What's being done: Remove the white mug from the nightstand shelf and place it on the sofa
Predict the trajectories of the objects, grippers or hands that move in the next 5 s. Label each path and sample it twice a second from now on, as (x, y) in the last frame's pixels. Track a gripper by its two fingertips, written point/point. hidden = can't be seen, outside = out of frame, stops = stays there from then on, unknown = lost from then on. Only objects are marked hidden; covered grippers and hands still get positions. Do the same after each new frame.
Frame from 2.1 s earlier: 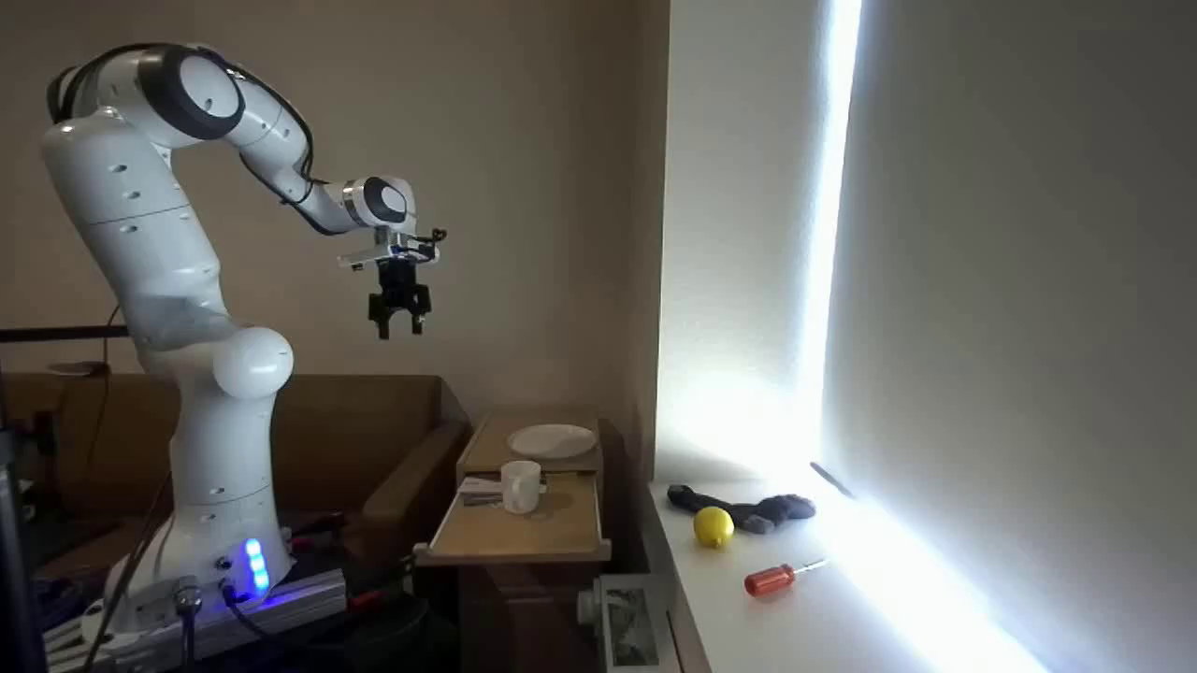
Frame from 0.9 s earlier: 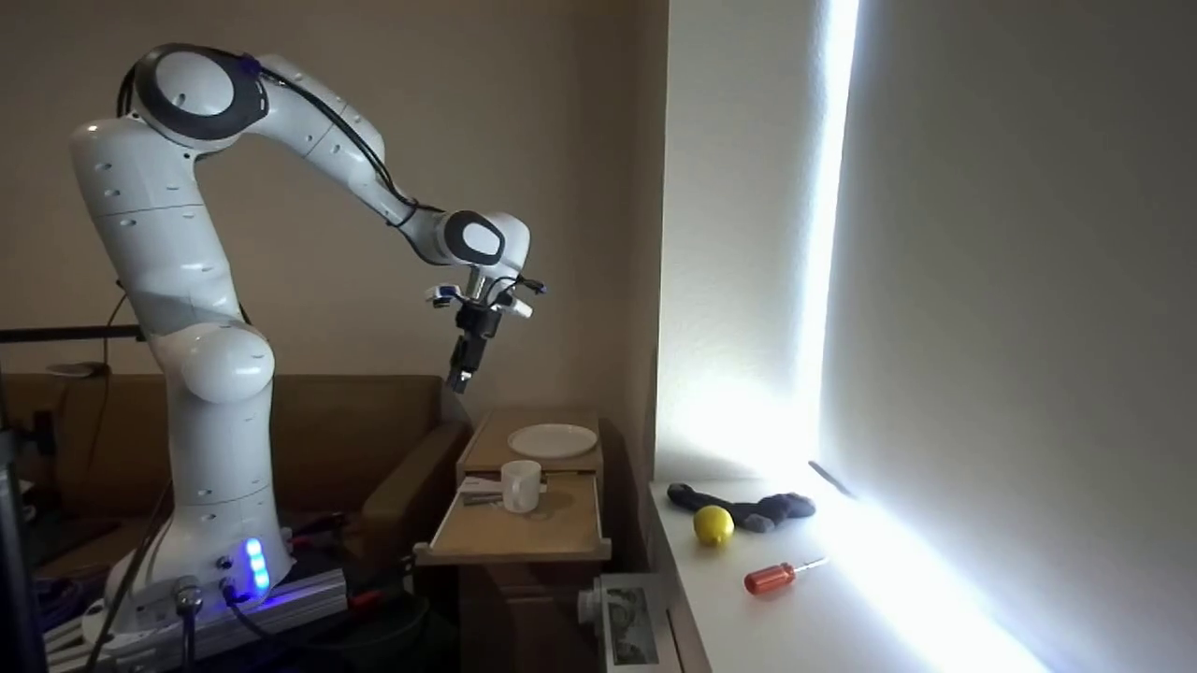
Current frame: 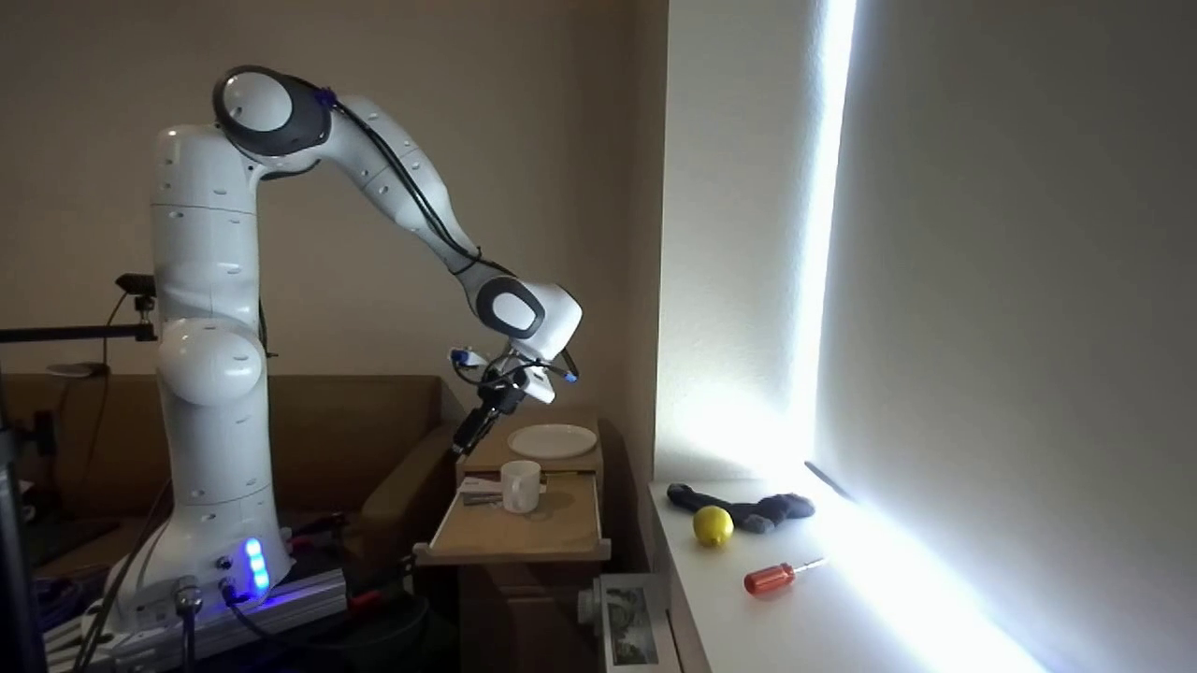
gripper: (451, 462)/(465, 452) (446, 463)/(468, 456) (468, 475)/(502, 470) (472, 471)/(508, 466) (490, 464)/(528, 463) (490, 471)/(528, 472) (495, 478)/(533, 479) (488, 482)/(526, 484) (485, 487)/(523, 490) (489, 493)/(516, 495) (501, 494)/(509, 495)

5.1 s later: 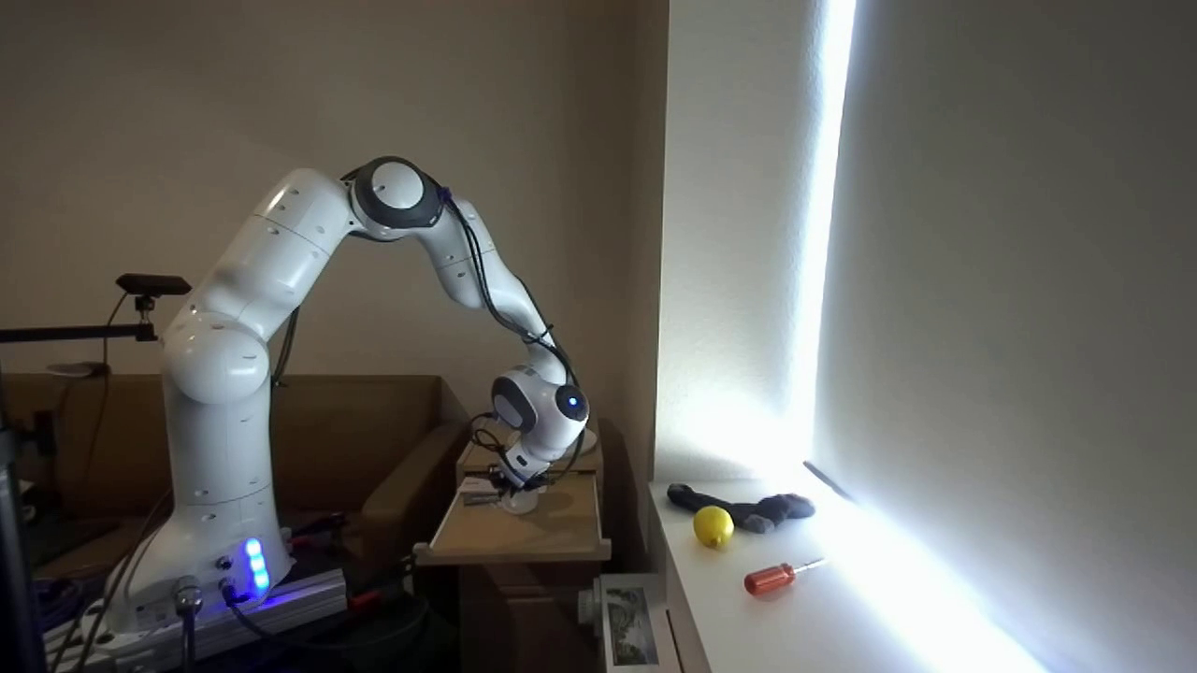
white mug: (520, 490) (518, 486) (480, 445) (443, 400) (426, 382) (423, 383) (438, 377) (451, 379) (460, 388) (474, 400) (478, 403)
gripper: (502, 494)/(509, 495) (496, 483)/(503, 484) (465, 432)/(471, 433) (431, 382)/(436, 383) (414, 364)/(419, 363) (413, 367)/(418, 367) (427, 359)/(432, 358) (443, 370)/(448, 370) (443, 370)/(448, 370) (461, 370)/(465, 371) (453, 376)/(457, 376)

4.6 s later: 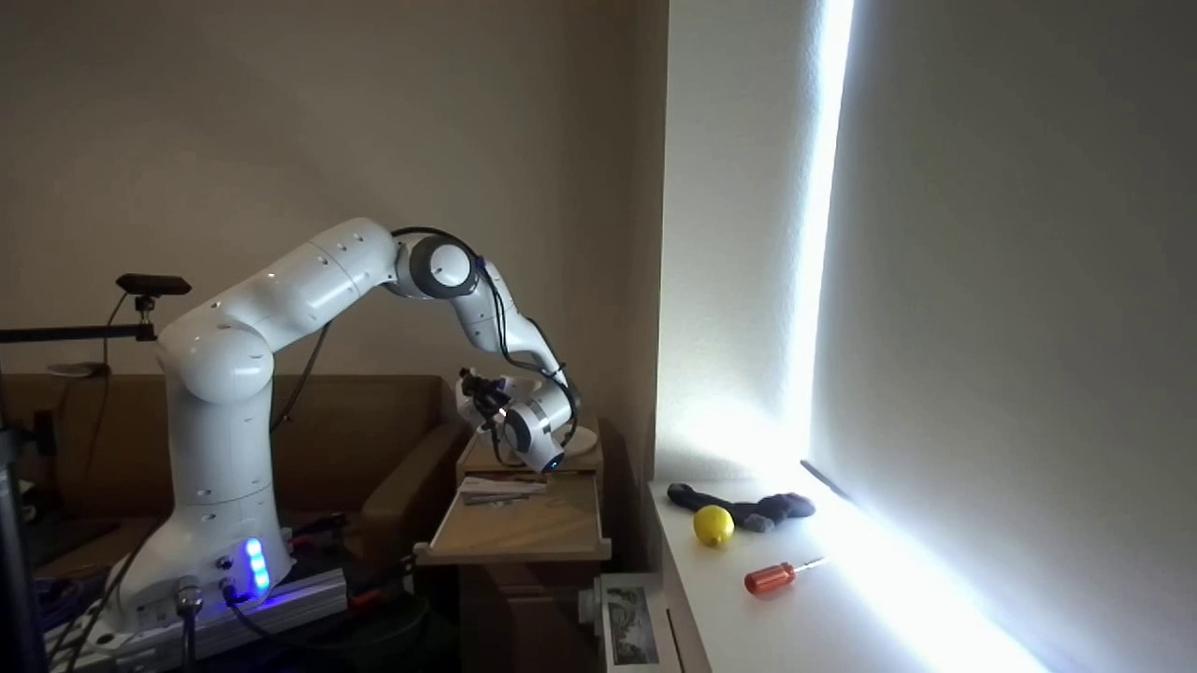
white mug: (477, 402) (478, 404) (479, 405) (474, 420) (478, 426) (473, 420) (466, 413) (430, 405) (384, 397) (344, 403) (338, 439)
gripper: (461, 374)/(466, 374) (452, 375)/(456, 375) (458, 380)/(462, 380) (457, 400)/(461, 399) (462, 409)/(467, 409) (480, 405)/(484, 405) (459, 395)/(463, 395) (436, 398)/(440, 398) (380, 378)/(383, 379) (340, 373)/(342, 374) (326, 419)/(328, 420)

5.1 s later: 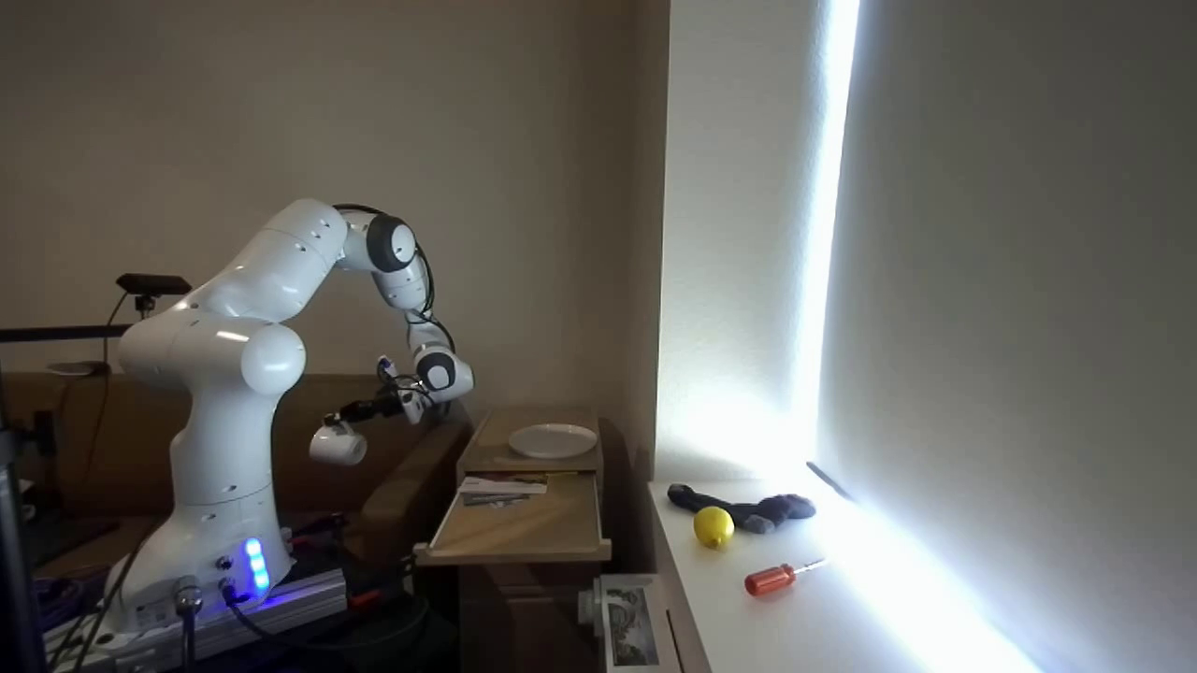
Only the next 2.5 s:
white mug: (339, 445) (354, 459) (374, 454) (393, 447) (363, 453) (342, 488)
gripper: (327, 424)/(329, 425) (338, 447)/(340, 446) (368, 427)/(371, 425) (376, 442)/(379, 440) (346, 438)/(349, 437) (336, 440)/(340, 440)

